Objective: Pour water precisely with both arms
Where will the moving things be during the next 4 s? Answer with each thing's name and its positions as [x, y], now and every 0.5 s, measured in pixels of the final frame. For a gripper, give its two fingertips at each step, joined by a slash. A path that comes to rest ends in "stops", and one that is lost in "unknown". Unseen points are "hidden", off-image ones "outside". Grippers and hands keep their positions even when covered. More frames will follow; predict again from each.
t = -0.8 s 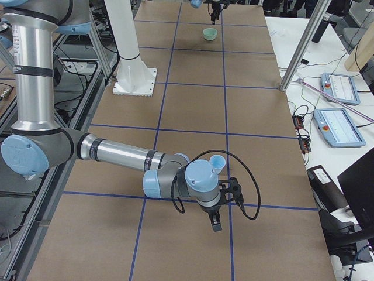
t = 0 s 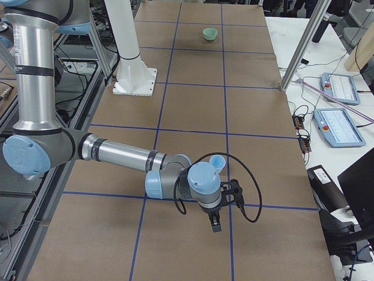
robot's right gripper: [212, 202]/[217, 225] [212, 200]/[217, 223] [209, 204]/[212, 227] [207, 205]/[211, 227] [206, 205]/[209, 227] stops

